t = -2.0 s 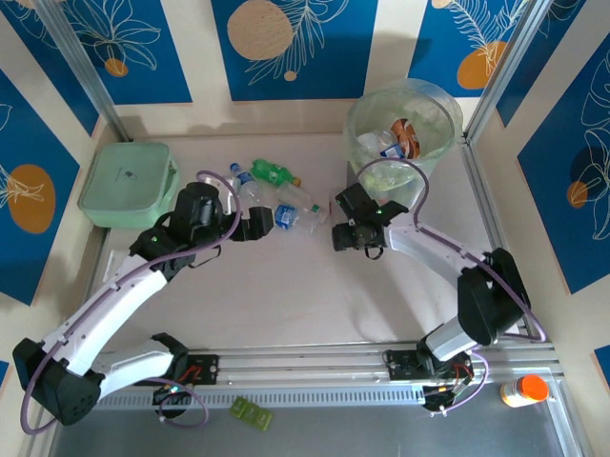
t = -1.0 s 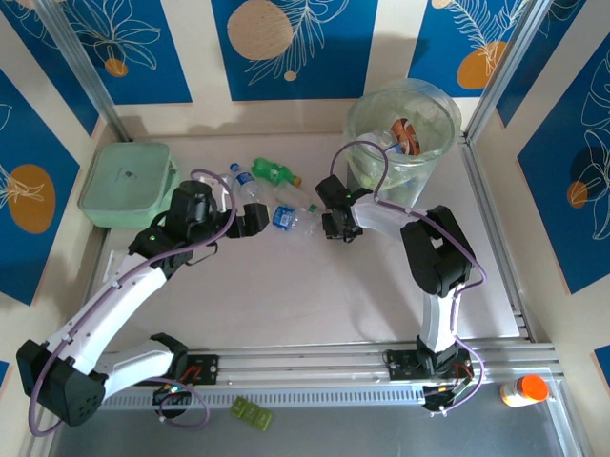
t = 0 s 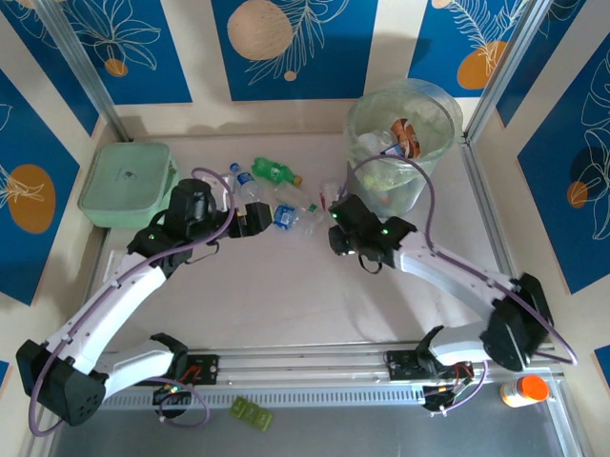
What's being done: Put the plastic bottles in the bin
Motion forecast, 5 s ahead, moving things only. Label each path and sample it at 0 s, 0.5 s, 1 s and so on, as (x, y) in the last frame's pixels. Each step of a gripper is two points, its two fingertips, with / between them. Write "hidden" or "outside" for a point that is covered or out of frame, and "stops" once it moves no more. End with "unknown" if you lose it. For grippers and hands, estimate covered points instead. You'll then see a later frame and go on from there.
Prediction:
clear bottle with red and blue label: (335, 211) (333, 206) (332, 205) (330, 206) (335, 189) (352, 155) (374, 113) (385, 118) (409, 125) (420, 129) (420, 129)
robot's left gripper: (242, 216)/(270, 213) (286, 199)/(300, 200) (324, 190)/(320, 194) (333, 200)/(331, 204) (333, 194)/(335, 198) (352, 139)/(358, 142) (371, 105)/(380, 104) (370, 112)/(384, 108) (366, 111)/(387, 105) (341, 111)/(366, 110) (242, 181)/(275, 173)
robot's right gripper: (339, 236)/(347, 234) (335, 241)/(342, 238) (336, 236)/(339, 235) (334, 239)/(336, 238) (340, 243)/(351, 238) (373, 241)/(396, 239) (393, 240)/(423, 242) (392, 247)/(422, 248) (392, 247)/(422, 248) (395, 237)/(422, 237) (338, 230)/(362, 220)

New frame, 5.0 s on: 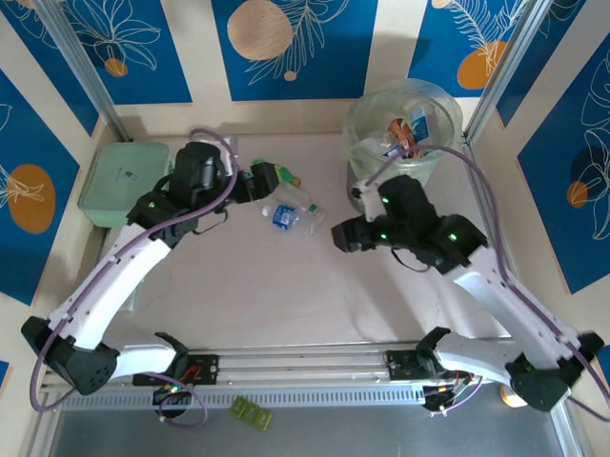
blue-label water bottle with white cap: (290, 218) (290, 218) (290, 218) (286, 220) (281, 222) (280, 221) (294, 227) (352, 192) (401, 135) (411, 114) (405, 122)
robot's left gripper: (241, 181)/(273, 173) (204, 203)/(236, 194) (216, 206)/(248, 203) (216, 206)/(249, 204) (216, 205)/(248, 204) (216, 204)/(249, 203) (233, 192)/(260, 196) (274, 189)/(302, 198) (287, 201)/(312, 203) (285, 198)/(307, 196) (284, 197)/(305, 192)
robot's right gripper: (337, 230)/(360, 220) (289, 221)/(311, 208) (284, 218)/(306, 204) (279, 231)/(297, 216) (280, 236)/(294, 225) (277, 239)/(290, 229) (284, 243)/(300, 234) (335, 213)/(353, 207) (401, 140)/(423, 141) (400, 115)/(421, 115) (396, 131)/(419, 130)

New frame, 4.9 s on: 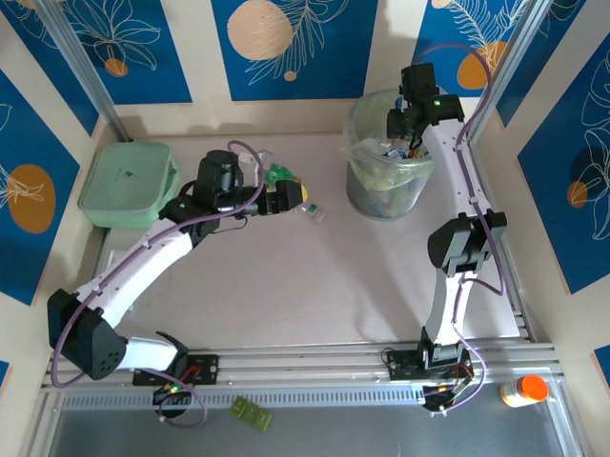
Pepsi bottle with blue cap: hidden hidden hidden (247, 185) (247, 185) (244, 185) (241, 185) (235, 189) (250, 178) (290, 187) (313, 202)
robot's left gripper: (283, 198)/(304, 194) (284, 195)/(304, 190) (280, 194)/(301, 189) (252, 185)/(282, 172) (228, 180)/(254, 160) (231, 184)/(252, 168) (235, 195)/(252, 182) (235, 197)/(248, 187) (229, 192)/(242, 182) (290, 185)/(300, 189) (322, 212)/(324, 223)
robot's right gripper: (398, 129)/(417, 128) (395, 132)/(425, 129) (397, 116)/(434, 115) (363, 161)/(393, 157) (350, 230)/(375, 222) (354, 233)/(379, 227) (354, 235)/(379, 229) (354, 234)/(379, 228) (350, 236)/(375, 230) (353, 222)/(374, 217) (335, 200)/(348, 192)

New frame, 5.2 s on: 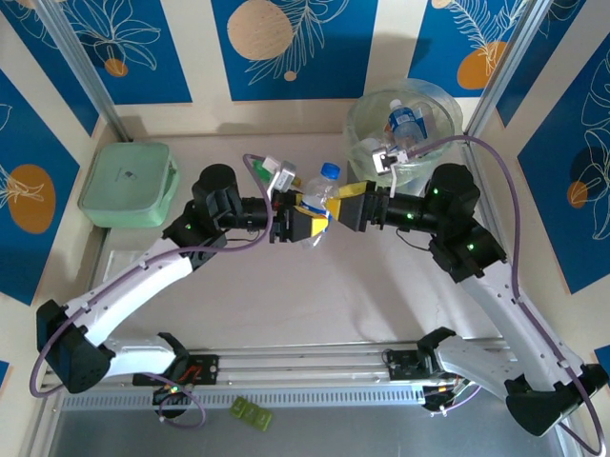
Pepsi bottle with blue cap: (317, 206) (330, 212) (332, 212) (387, 154) (410, 95) (389, 109) (372, 122) (370, 124) stops
robot's left gripper: (326, 212)/(327, 222) (338, 219)/(337, 228) (340, 217)/(339, 234) (267, 175)/(295, 203) (268, 200)/(298, 224) (268, 200)/(298, 223) (265, 199)/(296, 221) (255, 194)/(289, 213) (240, 191)/(275, 181) (267, 197)/(291, 175) (276, 201)/(298, 179)
robot's right gripper: (326, 201)/(336, 191) (322, 202)/(326, 194) (324, 200)/(328, 195) (381, 142)/(391, 143) (409, 75)/(426, 81) (375, 93)/(389, 102) (370, 101)/(391, 113) (384, 93)/(404, 100) (359, 163)/(381, 163) (382, 199)/(406, 198) (394, 207)/(420, 207)

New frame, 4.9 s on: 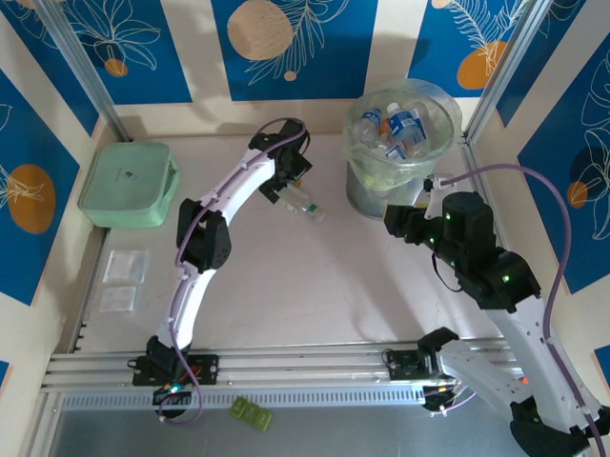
clear bottle with green neck label: (298, 201) (298, 202) (287, 217) (285, 212) (320, 194) (326, 199) (330, 206) (334, 214) (379, 176) (416, 128) (418, 114)
robot's left gripper: (276, 195)/(299, 173) (275, 209)/(295, 190) (271, 219)/(283, 208) (270, 207)/(284, 196) (322, 174)/(321, 165) (340, 184)/(336, 181) (343, 188)/(339, 186) (343, 191)/(340, 190) (301, 172)/(317, 178) (265, 192)/(296, 203) (266, 201)/(296, 213)
robot's right gripper: (392, 207)/(418, 206) (395, 207)/(421, 207) (395, 207)/(421, 207) (378, 215)/(402, 212) (348, 219)/(364, 215) (347, 203)/(359, 206) (334, 207)/(340, 211) (333, 209)/(336, 211) (362, 193)/(367, 195) (417, 126)/(428, 135) (412, 102)/(428, 105)

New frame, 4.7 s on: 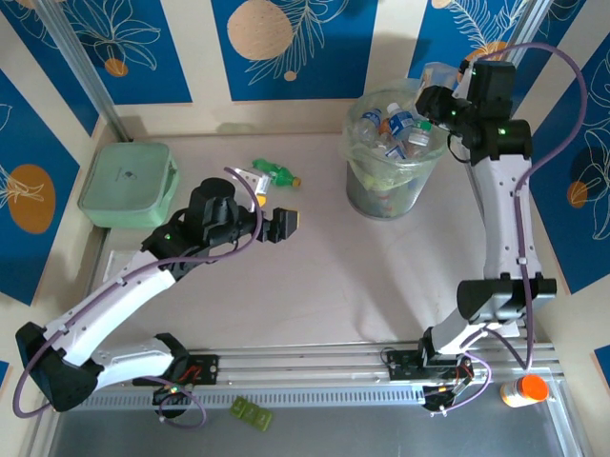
clear bottle with green neck label: (429, 108) (408, 119) (391, 130) stops
green bottle with yellow cap: (274, 173) (274, 173) (274, 173) (274, 173) (274, 173) (274, 173) (274, 173) (274, 175) (270, 181) (264, 193) (276, 209)
robot's left gripper: (265, 200)/(295, 212) (265, 200)/(295, 212) (263, 199)/(294, 210) (260, 198)/(291, 208) (253, 195)/(285, 201) (240, 181)/(270, 161) (246, 178)/(266, 153) (257, 182)/(276, 159) (261, 183)/(271, 170) (251, 198)/(262, 185) (279, 195)/(290, 192)
robot's right gripper: (426, 101)/(440, 107) (383, 114)/(398, 114) (377, 128)/(402, 125) (384, 106)/(401, 105) (382, 110)/(396, 109) (382, 113)/(409, 112) (375, 194)/(399, 191) (369, 216)/(391, 213) (362, 215)/(384, 213) (360, 218)/(381, 215) (360, 216)/(379, 216)

